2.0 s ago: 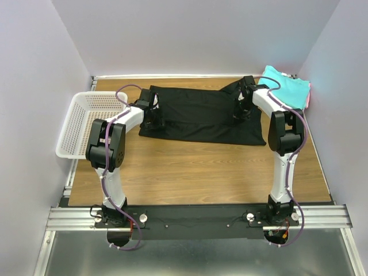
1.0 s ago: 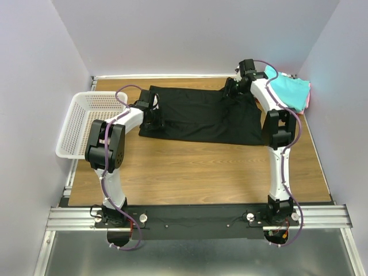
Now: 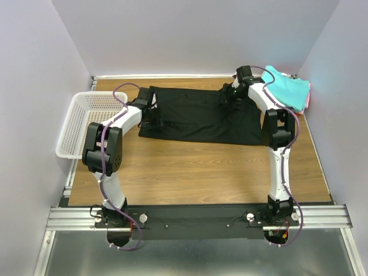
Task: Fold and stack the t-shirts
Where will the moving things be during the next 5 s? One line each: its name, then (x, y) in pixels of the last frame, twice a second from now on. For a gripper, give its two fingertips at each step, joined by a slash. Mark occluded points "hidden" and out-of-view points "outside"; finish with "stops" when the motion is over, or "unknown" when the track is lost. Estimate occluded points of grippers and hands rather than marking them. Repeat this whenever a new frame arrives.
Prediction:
black t-shirt: (205, 115) (205, 115) (205, 115) (205, 115) (205, 115) (205, 115) (205, 115) (206, 121) (207, 138) (210, 149) (210, 150)
robot's left gripper: (154, 130)/(165, 128) (153, 135)/(164, 132) (155, 122)/(165, 120) (156, 121)/(167, 119) (156, 121)/(167, 120) (156, 121)/(167, 119) (157, 120)/(167, 118) (154, 128)/(165, 127) (154, 147)/(164, 144) (157, 163)/(168, 160) (160, 130)/(173, 128)
robot's right gripper: (216, 107)/(227, 111) (207, 107)/(218, 110) (218, 105)/(230, 109) (229, 118)/(241, 123) (229, 122)/(242, 126) (230, 126)/(242, 130) (230, 127)/(243, 132) (232, 135)/(245, 139) (236, 152)/(250, 157) (243, 169)/(258, 174) (240, 132)/(255, 137)

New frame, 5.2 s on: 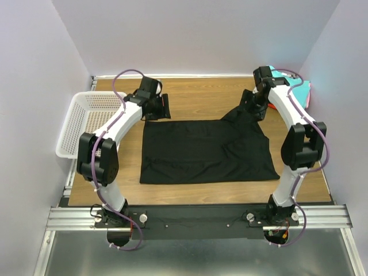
black t-shirt: (210, 150) (210, 150) (210, 150) (210, 150) (210, 150) (210, 150) (210, 150) (210, 149) (212, 141) (212, 135) (210, 139)
robot's left gripper: (157, 119)/(170, 117) (155, 104)/(167, 101) (151, 106)/(164, 102) (151, 110)/(164, 107) (149, 115)/(161, 112) (144, 120)/(156, 117) (144, 123)/(151, 121) (148, 122)/(148, 122) (156, 108)/(156, 108) stops
robot's right gripper: (237, 116)/(251, 122) (230, 106)/(242, 111) (229, 106)/(239, 109) (232, 106)/(236, 107) (233, 107)/(233, 107) (238, 105)/(238, 105) (238, 107)/(238, 107) (239, 107)/(239, 107) (246, 97)/(246, 97) (248, 100)/(248, 100) (252, 118)/(252, 118)

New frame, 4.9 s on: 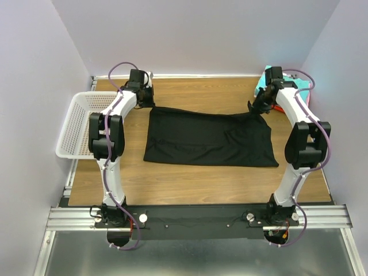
black t-shirt: (210, 138) (210, 142) (210, 145) stops
robot's left gripper: (154, 106)/(154, 106) (151, 119)/(151, 119) (149, 128)/(149, 128) (141, 133)/(150, 132) (150, 125)/(157, 124) (151, 134)/(158, 132) (151, 133)/(159, 132) (152, 131)/(159, 131) stops
robot's right gripper: (251, 113)/(251, 113) (253, 131)/(253, 131) (254, 141)/(254, 141) (252, 140)/(259, 145) (238, 137)/(244, 140) (240, 142)/(245, 144) (243, 146)/(243, 146) (250, 144)/(250, 144) (255, 155)/(255, 155) (253, 150)/(263, 156) (229, 134)/(240, 137)

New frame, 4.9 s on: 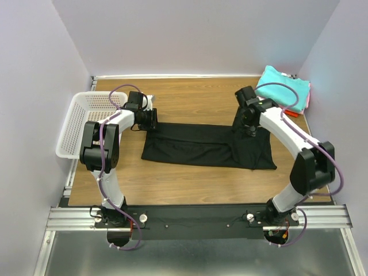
robot's right gripper: (234, 132)/(245, 136) (229, 140)/(239, 143) (231, 150)/(240, 151) (237, 151)/(238, 151) (238, 144)/(247, 145) (222, 151)/(229, 152) (228, 157)/(236, 157) (232, 159)/(238, 159) (235, 158)/(236, 158) (231, 152)/(231, 152) (227, 157)/(229, 158)

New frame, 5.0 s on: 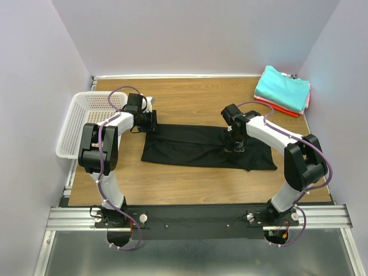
black t-shirt: (209, 146) (208, 146) (206, 146) (204, 141) (198, 134) (198, 133) (198, 133) (198, 133) (200, 134) (205, 134) (205, 134)
robot's left gripper: (152, 132)/(159, 131) (150, 131)/(158, 131) (150, 127)/(158, 127) (152, 133)/(160, 133) (152, 142)/(160, 141) (160, 161)/(168, 161) (165, 147)/(173, 147) (170, 156)/(178, 156) (178, 164)/(185, 164) (192, 169)/(199, 170) (202, 165)/(207, 166)
robot's right gripper: (227, 157)/(228, 157) (228, 149)/(242, 153) (236, 151)/(250, 155) (234, 142)/(248, 145) (226, 123)/(240, 125) (215, 107)/(230, 109) (217, 105)/(232, 107) (220, 111)/(236, 113) (220, 109)/(235, 110) (215, 101)/(230, 103) (208, 96)/(223, 99)

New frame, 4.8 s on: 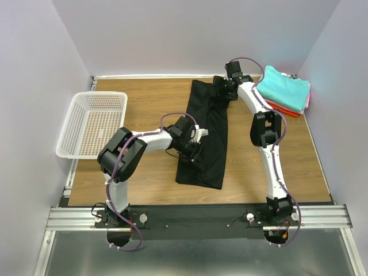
black t-shirt: (205, 134) (205, 134) (204, 133) (204, 133) (204, 133) (204, 133) (204, 133) (204, 133) (204, 133) (204, 128) (204, 121)
robot's left gripper: (199, 169)/(205, 169) (204, 150)/(210, 152) (177, 152)/(186, 153) (169, 167)/(178, 169) (172, 172)/(180, 173) (172, 175)/(180, 176) (176, 179)/(182, 180) (180, 181)/(182, 182) (180, 175)/(180, 175) (183, 159)/(183, 159) (186, 139)/(186, 139)
robot's right gripper: (210, 97)/(225, 100) (208, 90)/(223, 92) (219, 96)/(235, 99) (212, 160)/(228, 162) (218, 181)/(229, 183) (217, 184)/(226, 185) (220, 187)/(223, 187) (221, 188)/(224, 188) (221, 184)/(221, 184) (220, 167)/(220, 167) (224, 149)/(224, 149)

